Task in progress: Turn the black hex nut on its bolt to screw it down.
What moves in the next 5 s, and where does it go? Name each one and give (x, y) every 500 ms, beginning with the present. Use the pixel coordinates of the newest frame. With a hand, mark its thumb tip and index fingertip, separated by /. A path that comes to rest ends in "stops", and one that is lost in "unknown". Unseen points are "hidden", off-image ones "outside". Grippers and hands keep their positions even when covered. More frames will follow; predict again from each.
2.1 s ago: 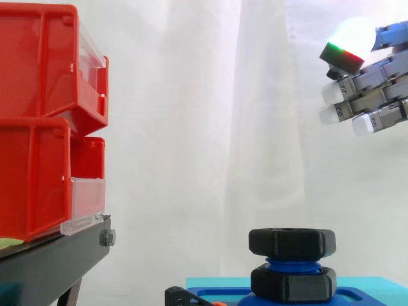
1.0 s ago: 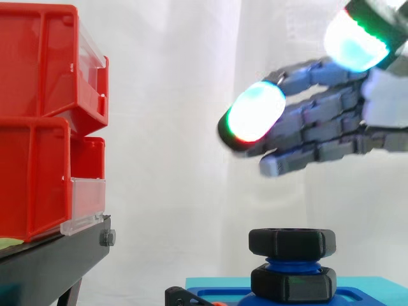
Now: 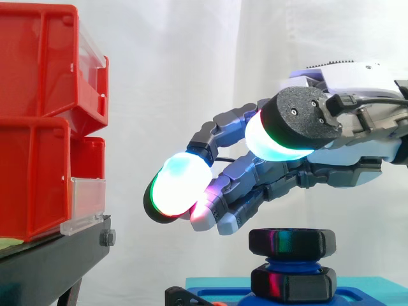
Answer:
five-fingered robot hand: (266, 140)/(167, 204) (290, 137)/(164, 210) (310, 170)/(188, 244) (312, 194)/(204, 255) (309, 203)/(212, 260) (307, 196)/(214, 252) (306, 181)/(212, 236) (308, 168)/(212, 224) (319, 178)/(217, 233) (328, 194)/(220, 240) (335, 199)/(224, 241)

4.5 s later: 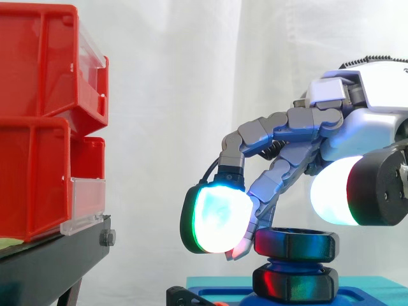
five-fingered robot hand: (328, 194)/(220, 240) (335, 199)/(224, 241) (342, 210)/(228, 242) (340, 208)/(233, 242) (341, 200)/(243, 240) (339, 183)/(248, 221) (314, 180)/(221, 217) (306, 190)/(202, 237) (313, 194)/(185, 236) (332, 169)/(190, 244) (342, 175)/(208, 257)

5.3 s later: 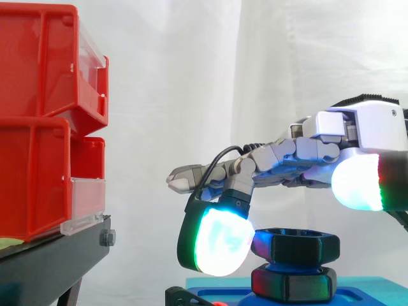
five-fingered robot hand: (346, 184)/(220, 265) (346, 205)/(229, 275) (342, 190)/(227, 254) (344, 186)/(229, 255) (346, 184)/(232, 263) (349, 182)/(235, 270) (345, 177)/(239, 257) (341, 172)/(243, 244) (337, 168)/(234, 247) (333, 164)/(222, 254) (330, 165)/(219, 261)

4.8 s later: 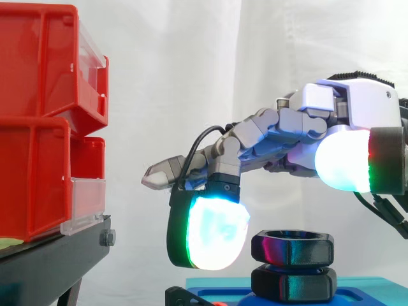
five-fingered robot hand: (331, 161)/(215, 258) (328, 170)/(224, 264) (325, 176)/(230, 262) (321, 164)/(231, 243) (318, 142)/(229, 215) (314, 139)/(222, 216) (319, 154)/(216, 249) (324, 185)/(221, 283) (321, 189)/(222, 282) (326, 192)/(231, 278) (330, 198)/(235, 279)

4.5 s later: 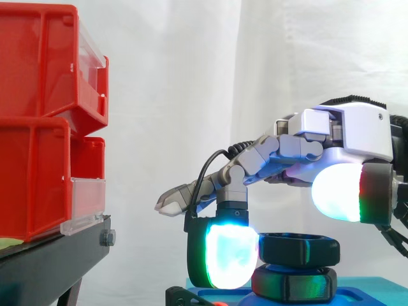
five-fingered robot hand: (326, 192)/(231, 278) (330, 198)/(235, 279) (334, 203)/(239, 280) (335, 196)/(239, 267) (328, 171)/(220, 229) (327, 176)/(218, 243) (334, 189)/(233, 265) (334, 190)/(237, 269) (332, 190)/(230, 260) (333, 189)/(240, 253) (334, 160)/(248, 224)

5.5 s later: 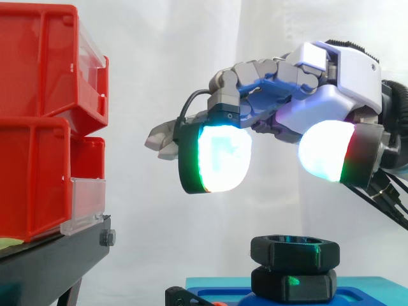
five-fingered robot hand: (314, 151)/(223, 181) (320, 196)/(214, 220) (340, 184)/(216, 235) (344, 192)/(221, 245) (345, 196)/(224, 250) (345, 197)/(224, 251) (343, 200)/(227, 251) (345, 201)/(234, 251) (346, 198)/(241, 244) (346, 181)/(241, 220) (342, 152)/(226, 182)

